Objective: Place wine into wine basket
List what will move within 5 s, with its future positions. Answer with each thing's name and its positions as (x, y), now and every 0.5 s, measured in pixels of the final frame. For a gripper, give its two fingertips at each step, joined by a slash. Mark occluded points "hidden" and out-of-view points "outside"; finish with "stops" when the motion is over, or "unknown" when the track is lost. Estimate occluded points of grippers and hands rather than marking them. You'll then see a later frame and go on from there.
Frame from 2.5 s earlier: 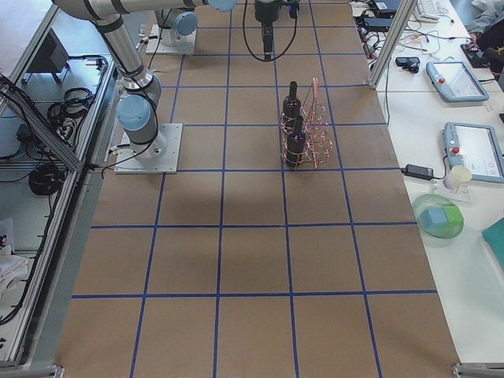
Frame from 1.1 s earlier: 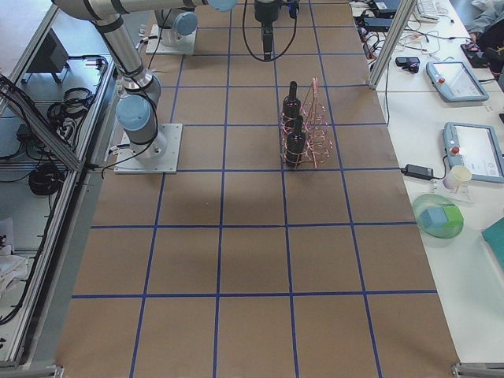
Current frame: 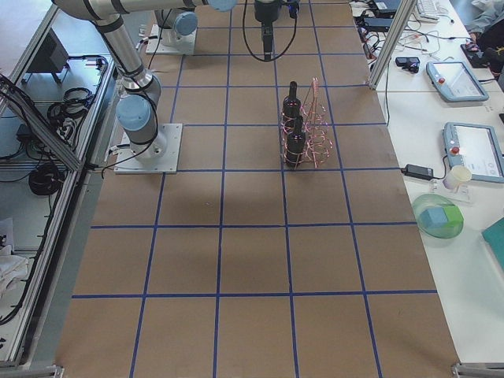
dark wine bottle: hidden hidden hidden (276, 19) (268, 29) (261, 39) (255, 43) (251, 46) (250, 47) stops
robot's left gripper: outside outside outside outside/(279, 1) (268, 15)/(268, 18) (262, 24)/(262, 27) (258, 26)/(257, 30) (255, 28)/(254, 32) (254, 30)/(253, 34) stops

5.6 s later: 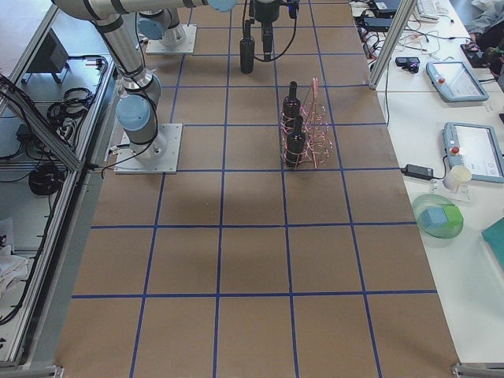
robot's left gripper: (254, 17)/(251, 28) outside outside outside outside stops
robot's right gripper: (267, 44)/(268, 60) (267, 44)/(268, 60) (268, 44)/(268, 59) (271, 41)/(272, 56) (272, 33)/(272, 48) (270, 23)/(270, 36) (254, 17)/(253, 29) (251, 18)/(251, 29) (251, 25)/(250, 35) (248, 28)/(247, 38) (247, 32)/(246, 38)

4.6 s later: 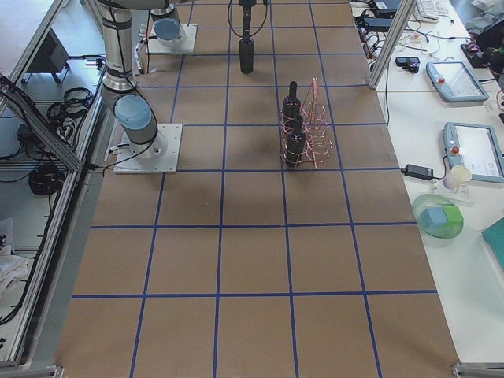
dark wine bottle: (247, 50) (249, 49) (252, 47) (256, 50) (262, 64) (270, 87) (278, 96) (295, 100) (303, 104) (302, 108) (300, 112)
robot's right gripper: (247, 28)/(247, 38) (247, 33)/(246, 37) (248, 30)/(248, 34) (257, 27)/(257, 31) (262, 41)/(262, 46) (270, 63)/(271, 69) (283, 70)/(283, 76) (307, 74)/(309, 80) (305, 80)/(306, 87) (304, 84)/(305, 90) (305, 87)/(306, 93)

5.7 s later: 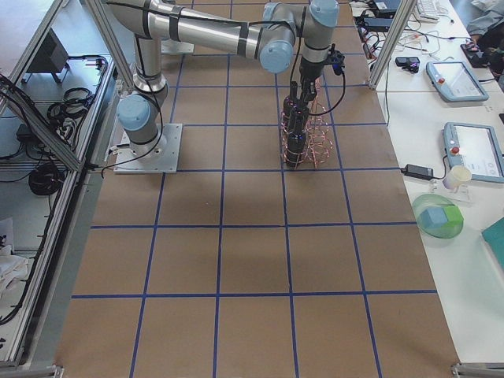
robot's right gripper: (303, 100)/(305, 106) (301, 102)/(303, 108) (300, 94)/(305, 111) (302, 89)/(307, 106) (287, 60)/(291, 77) (269, 50)/(272, 66) (265, 41)/(266, 56) (266, 37)/(267, 52) (268, 37)/(270, 52) (272, 36)/(274, 51) (273, 36)/(275, 51)

